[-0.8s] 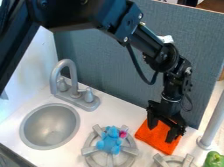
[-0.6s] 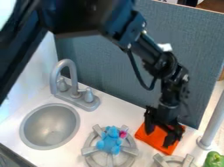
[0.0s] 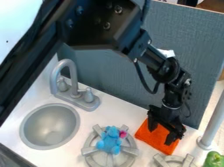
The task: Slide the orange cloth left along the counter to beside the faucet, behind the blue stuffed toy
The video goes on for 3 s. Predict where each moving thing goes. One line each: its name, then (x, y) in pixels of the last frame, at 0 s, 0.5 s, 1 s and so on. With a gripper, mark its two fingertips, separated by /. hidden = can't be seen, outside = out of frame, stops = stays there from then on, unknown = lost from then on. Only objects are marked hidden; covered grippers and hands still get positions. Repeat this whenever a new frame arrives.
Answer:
orange cloth: (160, 133) (160, 133) (149, 126) (136, 118) (112, 113) stops
black robot gripper: (151, 131)/(167, 145) (151, 134)/(167, 146) (139, 128)/(155, 139) (126, 121)/(142, 131) (104, 116)/(120, 125) (104, 112)/(121, 120) (97, 107)/(114, 116)

